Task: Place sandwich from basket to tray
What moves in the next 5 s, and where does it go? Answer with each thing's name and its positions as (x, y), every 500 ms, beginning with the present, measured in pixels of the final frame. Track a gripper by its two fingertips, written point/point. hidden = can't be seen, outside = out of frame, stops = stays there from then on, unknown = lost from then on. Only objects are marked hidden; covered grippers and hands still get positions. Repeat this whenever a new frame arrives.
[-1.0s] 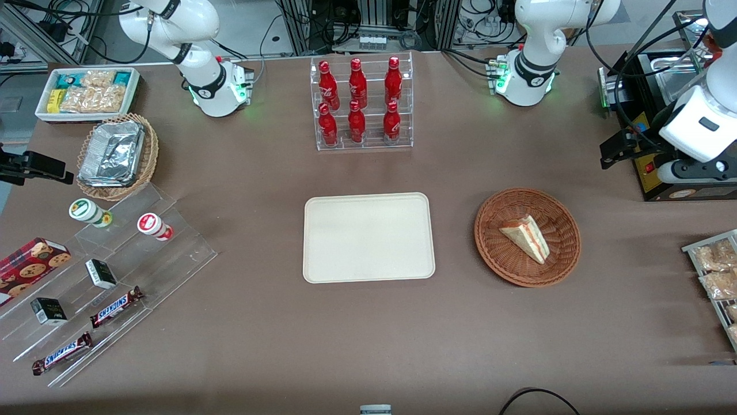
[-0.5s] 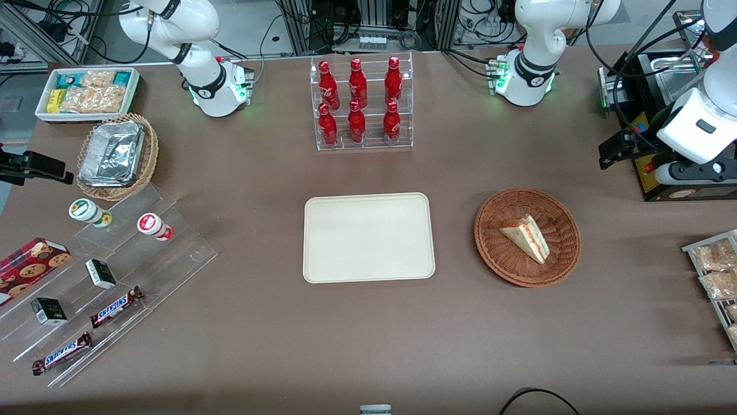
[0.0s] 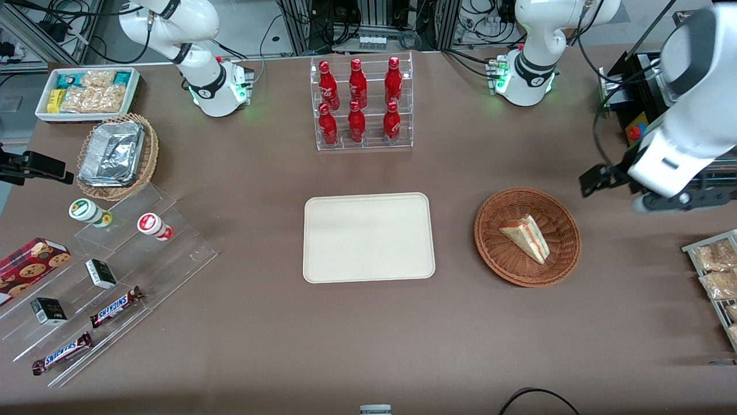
triangular sandwich: (526, 237) (526, 237) (527, 239) (528, 240) (528, 241) (525, 237) (522, 233) (475, 231) (419, 230) (366, 228) (366, 228)
gripper: (585, 193)/(628, 189) (538, 225)/(569, 211) (524, 231)/(548, 213) (513, 234)/(535, 216) (512, 236)/(533, 217) (516, 234)/(526, 225) (523, 221)/(528, 218) (443, 210)/(449, 208) (378, 209)/(384, 208) (363, 212)/(369, 212) (361, 214)/(370, 214)

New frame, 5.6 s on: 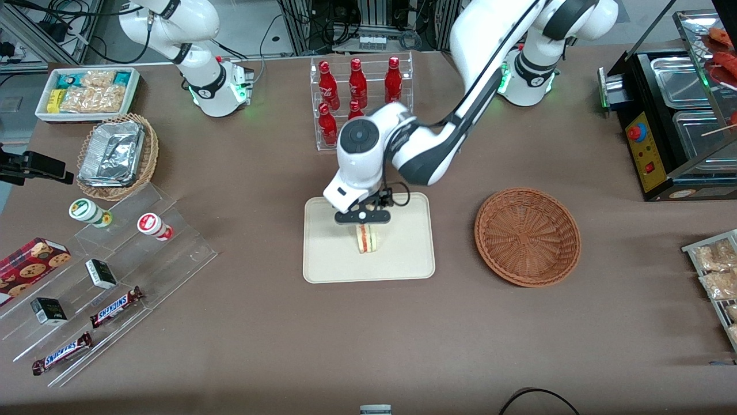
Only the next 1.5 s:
gripper: (347, 211)/(379, 210) (400, 204)/(439, 194) (503, 189)/(547, 179) (583, 167)/(630, 165)

